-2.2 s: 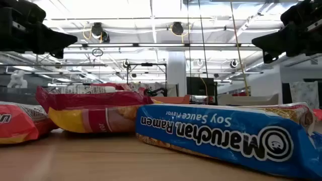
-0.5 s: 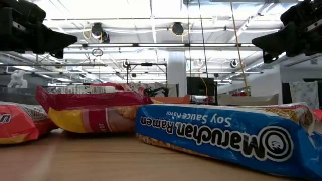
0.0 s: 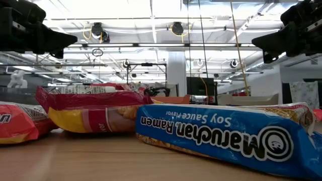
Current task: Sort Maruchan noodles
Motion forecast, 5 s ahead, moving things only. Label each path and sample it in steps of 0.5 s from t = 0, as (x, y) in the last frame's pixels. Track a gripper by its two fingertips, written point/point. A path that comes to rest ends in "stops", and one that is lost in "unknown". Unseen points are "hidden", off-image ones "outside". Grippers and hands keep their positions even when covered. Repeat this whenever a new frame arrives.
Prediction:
robot's left gripper: (77, 40)/(77, 40) (77, 40)/(77, 40) (77, 40)/(77, 40) (77, 40)/(77, 40) (77, 40)/(77, 40) (77, 38)/(77, 38) (75, 10)/(75, 10) outside (86, 10)/(86, 9) (94, 31)/(94, 31) (89, 63)/(89, 63)
robot's right gripper: (255, 49)/(255, 49) (255, 49)/(255, 49) (255, 49)/(255, 49) (255, 49)/(255, 49) (255, 49)/(255, 49) (255, 48)/(255, 48) (253, 38)/(253, 38) (253, 40)/(253, 40) (250, 50)/(250, 50) (241, 30)/(241, 30) (228, 30)/(228, 30)

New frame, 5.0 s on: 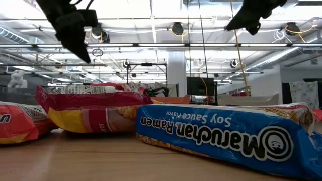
orange chicken ramen packet: hidden hidden hidden hidden hidden hidden hidden hidden (149, 59) (150, 48) (155, 41)
robot's left gripper: (89, 63)/(89, 63) (82, 86)/(81, 87) (77, 100)/(78, 105) (81, 104)/(84, 108) (81, 115)/(82, 119) (89, 115)/(89, 118) (100, 108)/(100, 109) (129, 72)/(129, 72) (141, 48)/(141, 48) (144, 38)/(144, 38) (149, 33)/(149, 33)
robot's right gripper: (228, 30)/(228, 30) (225, 43)/(225, 43) (224, 43)/(223, 45) (222, 41)/(221, 44) (221, 40)/(220, 42) (221, 40)/(220, 42) (212, 40)/(212, 43) (197, 44)/(199, 48) (181, 62)/(184, 66) (166, 53)/(168, 62) (163, 47)/(165, 55)

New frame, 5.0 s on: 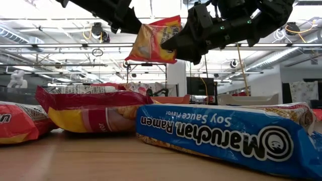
orange chicken ramen packet: (155, 41) (160, 40) (166, 39) (186, 42) (211, 52) (226, 70) (235, 81) (237, 93) (237, 97) (239, 99) (242, 101)
robot's left gripper: (149, 33)/(149, 33) (147, 36)/(147, 36) (140, 41)/(142, 39) (121, 59)/(125, 58) (124, 62)/(128, 59) (124, 64)/(128, 60) (129, 59)/(133, 55) (134, 55)/(138, 51) (134, 56)/(138, 52) stops
robot's right gripper: (163, 47)/(165, 55) (167, 53)/(168, 57) (177, 49)/(177, 51) (196, 50)/(197, 50) (218, 58)/(221, 57) (233, 74)/(237, 74) (240, 85)/(244, 84) (241, 90)/(247, 88) (241, 85)/(248, 83) (238, 91)/(241, 90) (247, 90)/(249, 88)

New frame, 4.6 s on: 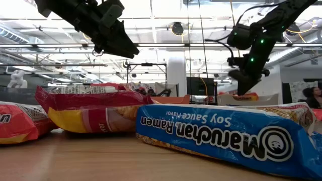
maroon roast beef ramen packet: (126, 100) (126, 100) (126, 100) (126, 100) (126, 100) (126, 97) (127, 91) (127, 85) (113, 81) (76, 77) (39, 74)
robot's left gripper: (134, 56)/(138, 53) (134, 59)/(139, 56) (135, 73)/(138, 73) (115, 92)/(113, 91) (121, 102)/(114, 104) (130, 118)/(124, 120) (131, 109)/(130, 109) (131, 78)/(131, 78) (94, 53)/(94, 53) (54, 30)/(54, 30) (20, 43)/(20, 43)
robot's right gripper: (240, 93)/(243, 92) (244, 90)/(246, 89) (220, 64)/(222, 65) (212, 46)/(212, 48) (214, 41)/(214, 43) (215, 39)/(214, 41) (214, 40)/(214, 42) (213, 43)/(213, 44) stops

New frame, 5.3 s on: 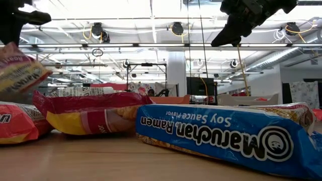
maroon roast beef ramen packet: (17, 72) (17, 78) (21, 83) (23, 87) (24, 92) (24, 97) (24, 97) (24, 101) (24, 104) stops
robot's left gripper: (14, 51)/(13, 51) (14, 57)/(12, 57) (29, 58)/(15, 60) (34, 58)/(21, 60) (38, 60)/(27, 62) (34, 66)/(26, 67) (27, 83)/(25, 83) (29, 95)/(27, 96) (25, 92)/(24, 93) (77, 52)/(77, 52) (109, 38)/(110, 37)
robot's right gripper: (213, 43)/(213, 44) (213, 48)/(212, 49) (212, 48)/(212, 49) (212, 48)/(212, 49) (212, 48)/(212, 49) (212, 47)/(212, 49) (212, 48)/(212, 49) (212, 48)/(212, 49) (213, 48)/(212, 49) (211, 49)/(211, 51) (227, 68)/(227, 70)

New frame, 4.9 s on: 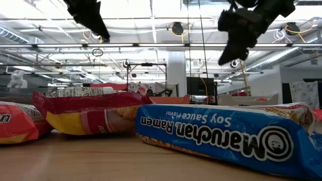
blue soy sauce ramen packet: hidden hidden hidden hidden hidden hidden (223, 109) (206, 88) (194, 71) (182, 53) (167, 61)
robot's left gripper: (109, 39)/(109, 38) (111, 32)/(112, 32) (114, 27)/(115, 26) (113, 28)/(113, 28) (111, 42)/(111, 42) (111, 43)/(112, 42) (111, 42)/(112, 42) (113, 42)/(113, 42) (112, 43)/(112, 43) (113, 42)/(113, 41) (117, 38)/(117, 38)
robot's right gripper: (221, 62)/(221, 64) (244, 75)/(245, 76) (262, 85)/(262, 86) (275, 111)/(273, 110) (272, 120)/(270, 119) (264, 116)/(263, 115) (246, 103)/(246, 103) (219, 68)/(219, 68) (198, 43)/(198, 43) (190, 32)/(190, 32) (172, 48)/(172, 48)

